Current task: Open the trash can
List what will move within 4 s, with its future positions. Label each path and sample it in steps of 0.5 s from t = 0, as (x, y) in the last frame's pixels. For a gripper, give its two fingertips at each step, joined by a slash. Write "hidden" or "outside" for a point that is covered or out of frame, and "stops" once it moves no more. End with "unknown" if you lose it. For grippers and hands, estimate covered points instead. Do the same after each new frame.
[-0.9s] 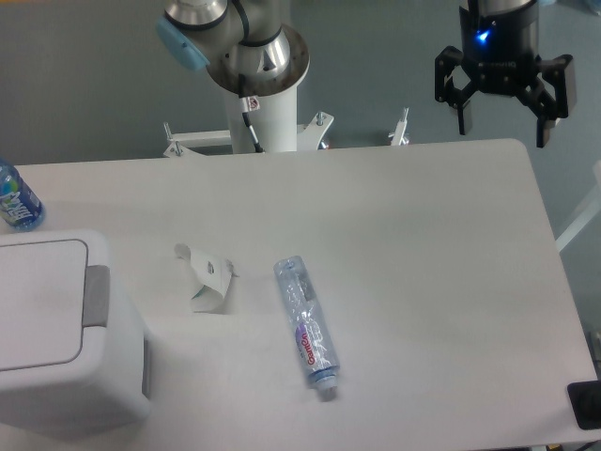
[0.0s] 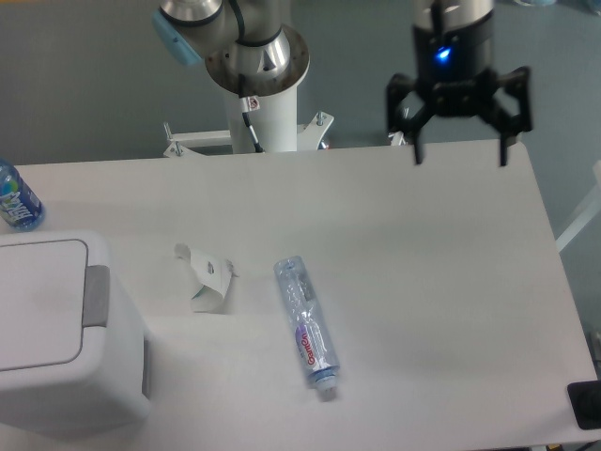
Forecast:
gripper: (514, 158)/(435, 159) (388, 236)/(311, 247) (253, 271)/(175, 275) (191, 294)/(113, 293) (191, 300)/(114, 299) (192, 306)/(116, 305) (194, 308)/(118, 308) (194, 310)/(118, 309) (301, 300)/(216, 315)

